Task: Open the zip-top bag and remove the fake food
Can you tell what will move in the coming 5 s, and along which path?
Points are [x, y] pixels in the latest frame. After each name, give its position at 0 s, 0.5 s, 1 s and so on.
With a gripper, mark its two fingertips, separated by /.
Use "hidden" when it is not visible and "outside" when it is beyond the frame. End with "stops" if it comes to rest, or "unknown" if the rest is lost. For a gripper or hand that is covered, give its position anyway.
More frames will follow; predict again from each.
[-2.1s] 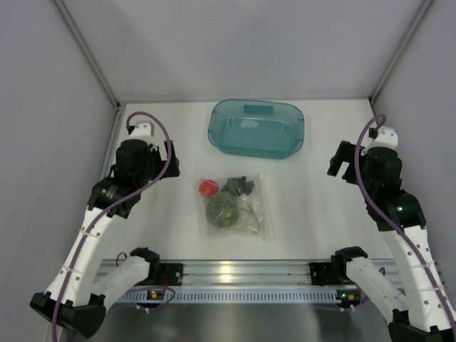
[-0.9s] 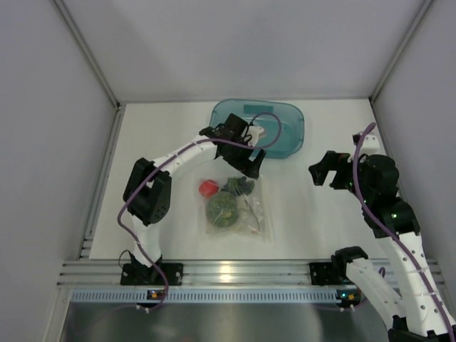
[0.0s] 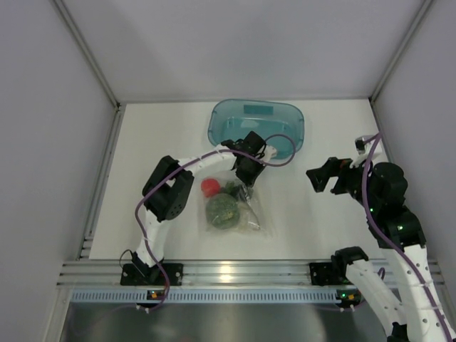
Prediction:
clear zip-top bag: [235, 207] [234, 203] [244, 192] [247, 188] [250, 185] [264, 185] [271, 193] [278, 201] [279, 200] [280, 197] [276, 200]
green fake melon: [222, 211] [221, 211] [232, 203] [237, 201] [242, 199] [262, 199] [270, 207] [279, 211] [279, 209] [281, 205] [276, 208]
dark fake grape bunch: [237, 190] [238, 187] [239, 181] [242, 179] [244, 178] [252, 181] [253, 190] [257, 198] [256, 196] [257, 192] [252, 195]
red fake tomato: [210, 187] [213, 188] [221, 178] [223, 178] [224, 179] hidden hidden [250, 200] [249, 199] [251, 195] [245, 200]
robot's left gripper: [251, 186]/[251, 186] [251, 176]/[251, 176] [252, 166]/[252, 166] [257, 165]/[257, 165] [254, 164]/[255, 165] [233, 154]/[249, 165] [242, 157]/[250, 175] [248, 169]/[249, 177] [249, 168]/[250, 178] [250, 170]/[250, 171] [250, 172]/[250, 172]
robot's right gripper: [308, 170]/[332, 168] [303, 174]/[326, 171] [279, 172]/[292, 170] [259, 178]/[266, 175] [260, 171]/[261, 171] [267, 169]/[267, 169] [266, 178]/[266, 178] [272, 179]/[273, 179] [271, 176]/[271, 176] [270, 172]/[270, 172] [265, 178]/[267, 175]

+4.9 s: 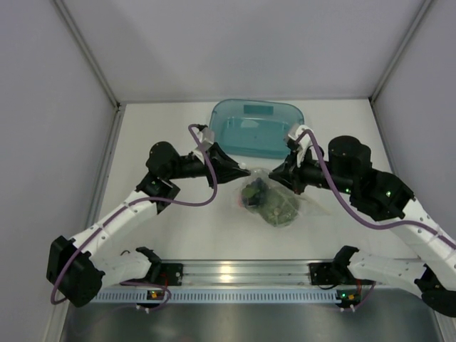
clear zip-top bag: [278, 198] [261, 209] [265, 202] [262, 203] [265, 204] [262, 201] [253, 190] [246, 184] [247, 191] [250, 197] [252, 200]
green fake melon: [279, 207] [257, 220] [265, 207] [262, 211] [265, 211] [263, 210] [258, 202] [251, 198] [248, 204] [250, 208] [252, 210]
dark fake grape bunch: [254, 194] [239, 204] [246, 200] [243, 204] [245, 202] [243, 199] [237, 189] [230, 181] [229, 189] [230, 194] [232, 197]
red fake tomato: [248, 199] [225, 207] [232, 204] [229, 211] [232, 206] [232, 209] hidden hidden [225, 199] stops
robot's left gripper: [250, 171]/[250, 171] [251, 177]/[251, 177] [251, 179]/[251, 179] [251, 179]/[251, 179] [251, 179]/[251, 179] [248, 175]/[248, 175] [233, 156]/[233, 156] [221, 148]/[221, 148] [223, 153]/[223, 153] [227, 167]/[227, 167] [229, 171]/[229, 171]
robot's right gripper: [269, 174]/[269, 173] [250, 179]/[254, 169] [241, 174]/[245, 164] [240, 173]/[241, 171] [241, 173]/[241, 172] [247, 174]/[247, 172] [261, 178]/[262, 176] [277, 195]/[279, 193] [279, 206]/[280, 204] [279, 201]/[284, 196] [264, 187]/[265, 186]

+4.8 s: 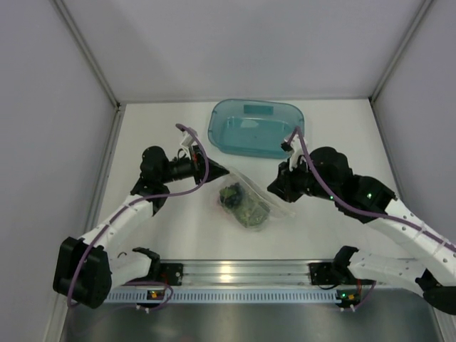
green fake melon: [252, 209] [253, 210] [253, 211] [252, 212] [253, 213] [255, 215] [258, 217] [259, 216] [261, 213] [267, 204] [261, 194]
dark fake grape bunch: [232, 196] [232, 198] [232, 199] [232, 200] [233, 201] [234, 203] [235, 205] [237, 208] [240, 208] [244, 206] [246, 211]
red fake tomato: [227, 199] [228, 202] [226, 204] [225, 204] [227, 205] [229, 208] [231, 210] [231, 214] [233, 215] [244, 218] [243, 221]
robot's left gripper: [229, 170]/[229, 170] [229, 172]/[229, 172] [230, 173]/[230, 173] [231, 174]/[231, 174] [233, 177]/[233, 177] [236, 179]/[236, 179] [237, 181]/[237, 181] [238, 183]/[238, 183] [238, 184]/[238, 184] stops
robot's right gripper: [268, 187]/[270, 186] [259, 187]/[259, 186] [258, 196]/[262, 193] [257, 198]/[264, 194] [255, 203]/[265, 199] [254, 209]/[262, 206] [255, 208]/[263, 204] [256, 207]/[260, 206] [256, 200]/[257, 200] [260, 189]/[261, 189] [261, 179]/[262, 178]

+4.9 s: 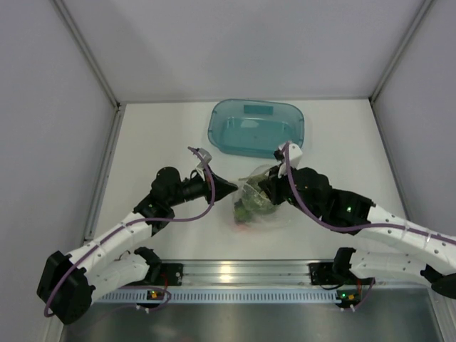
clear zip-top bag: [260, 199] [259, 206] [261, 206] [250, 204] [246, 203] [242, 202] stops
green fake melon: [260, 194] [265, 189] [269, 155] [292, 119] [285, 123] [279, 127] [276, 123] [272, 123] [264, 122] [249, 128] [242, 131]
dark fake grape bunch: [244, 210] [258, 219] [259, 219] [248, 217] [244, 214] [240, 211] stops
red fake tomato: [244, 221] [242, 223] [239, 227] [228, 226] [225, 225] [222, 224] [221, 225] [222, 225] [222, 223] stops
robot's left gripper: [237, 186]/[237, 186] [236, 189]/[236, 189] [232, 187]/[232, 187] [221, 186]/[221, 186] [215, 185]/[215, 185] [214, 188]/[214, 188] [215, 191]/[215, 191] [216, 190]/[216, 190] [217, 188]/[217, 188] stops
robot's right gripper: [261, 181]/[261, 181] [262, 172]/[263, 172] [269, 130]/[270, 130] [293, 92]/[294, 92] [289, 95]/[290, 95] [277, 109]/[277, 109] [269, 110]/[280, 109] [277, 99]/[288, 97] [252, 148]/[257, 146] [241, 172]/[244, 170] [239, 188]/[241, 186]

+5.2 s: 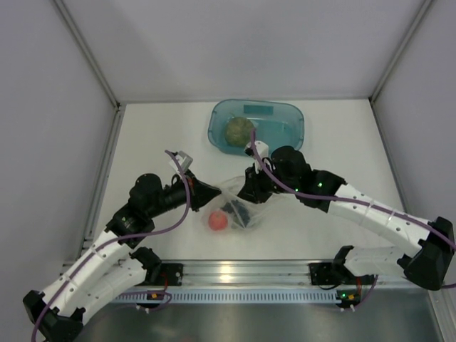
clear zip-top bag: [240, 203] [238, 207] [237, 209] [236, 212] [235, 213] [238, 212] [242, 212] [243, 211] stops
dark fake grape bunch: [237, 212] [242, 216] [242, 217] [240, 220] [239, 219] [240, 214] [244, 202] [243, 194] [245, 169] [269, 129] [280, 121]
red fake tomato: [218, 221] [221, 226] [222, 227] [221, 228] [221, 229] [223, 228] stops
robot's right gripper: [238, 195]/[240, 194] [228, 211]/[230, 208] [232, 214]/[236, 210] [235, 224]/[245, 216] [238, 222]/[242, 219] [239, 215]/[242, 212] [240, 204]/[243, 202] [242, 194]/[245, 192] [248, 175]/[251, 173] [275, 124]/[279, 124] [278, 119]/[281, 118]

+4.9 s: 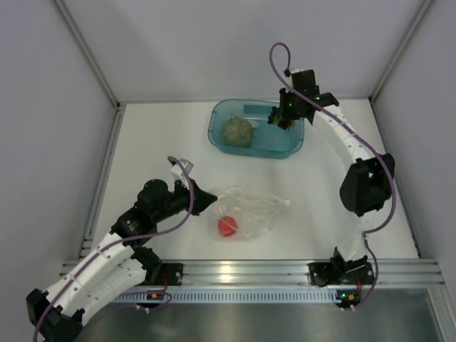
clear zip-top bag: [247, 212] [246, 209] [246, 208] [243, 203] [246, 206] [245, 207] [243, 205] [244, 205] [245, 205] [239, 207] [232, 210]
dark fake grape bunch: [281, 118] [276, 132] [279, 135] stops
red fake tomato: [227, 226] [224, 228] [224, 225] [221, 221] [225, 221] [227, 223] [225, 221] [225, 220] [223, 217] [218, 218] [212, 219]
robot's right gripper: [279, 117]/[282, 117] [272, 126]/[280, 125] [274, 123]/[283, 122] [244, 174]/[246, 173] [247, 191]/[247, 191] [237, 195]/[237, 195] [243, 188]/[243, 188] [252, 178]/[253, 178] [244, 193]/[245, 193] [228, 206]/[228, 206] [218, 214]/[218, 214]

